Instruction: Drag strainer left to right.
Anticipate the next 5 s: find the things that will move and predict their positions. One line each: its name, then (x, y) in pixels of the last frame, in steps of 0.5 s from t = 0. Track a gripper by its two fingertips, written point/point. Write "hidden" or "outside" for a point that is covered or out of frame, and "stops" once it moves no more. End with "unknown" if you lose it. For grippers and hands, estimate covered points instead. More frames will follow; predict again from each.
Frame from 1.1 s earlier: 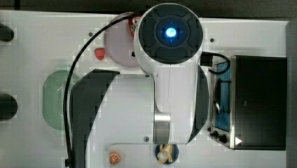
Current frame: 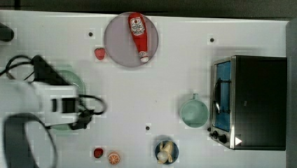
green oval strainer: (65, 100) (65, 100) (65, 100) (66, 100) (70, 99) (78, 99) (95, 100) (111, 100) (128, 101) (146, 101) (160, 101)
gripper: (85, 113)/(62, 90) (59, 115)/(47, 93) (63, 106)/(59, 85) (74, 111)/(73, 92) (85, 112)/(84, 93) (92, 106)/(92, 88) (109, 110)/(110, 92) (120, 110)/(121, 91) (141, 107)/(143, 89) (156, 107)/(157, 89) (172, 109)/(173, 91)

